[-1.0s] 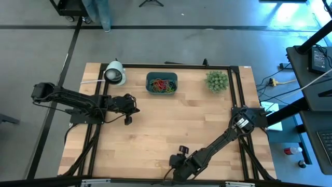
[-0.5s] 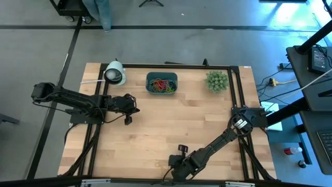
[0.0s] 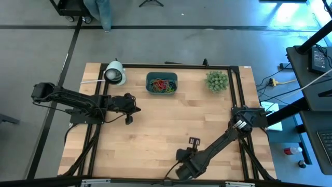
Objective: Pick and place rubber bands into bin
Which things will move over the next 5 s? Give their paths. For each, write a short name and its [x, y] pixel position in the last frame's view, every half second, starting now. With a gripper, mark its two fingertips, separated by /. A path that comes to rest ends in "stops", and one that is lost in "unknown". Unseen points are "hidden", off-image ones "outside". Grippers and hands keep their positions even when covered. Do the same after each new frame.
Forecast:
yellow rubber band: hidden hidden hidden [157, 85] [159, 86] [160, 87] [162, 87] stops
robot's left gripper: [141, 110]/[141, 110] [141, 109]/[141, 109] [141, 109]/[141, 109] [141, 109]/[141, 109] [141, 108]/[141, 108] [141, 108]/[141, 108] [141, 108]/[141, 108] [140, 105]/[140, 105] [134, 105]/[134, 105] [131, 105]/[131, 105] [131, 110]/[131, 110]
robot's right gripper: [190, 152]/[190, 152] [190, 132]/[190, 132] [174, 96]/[174, 96] [162, 75]/[162, 75] [161, 83]/[162, 82] [164, 85]/[166, 81] [166, 85]/[168, 81] [176, 97]/[176, 97] [188, 106]/[188, 106] [195, 108]/[195, 108] [196, 109]/[197, 109]

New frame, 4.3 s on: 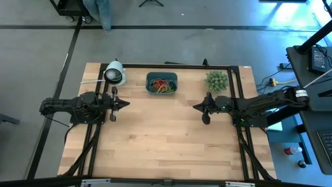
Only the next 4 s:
robot's right gripper: [193, 107]/[193, 107] [196, 108]/[196, 108] [198, 110]/[198, 110] [207, 106]/[207, 106] [209, 111]/[209, 110] stops

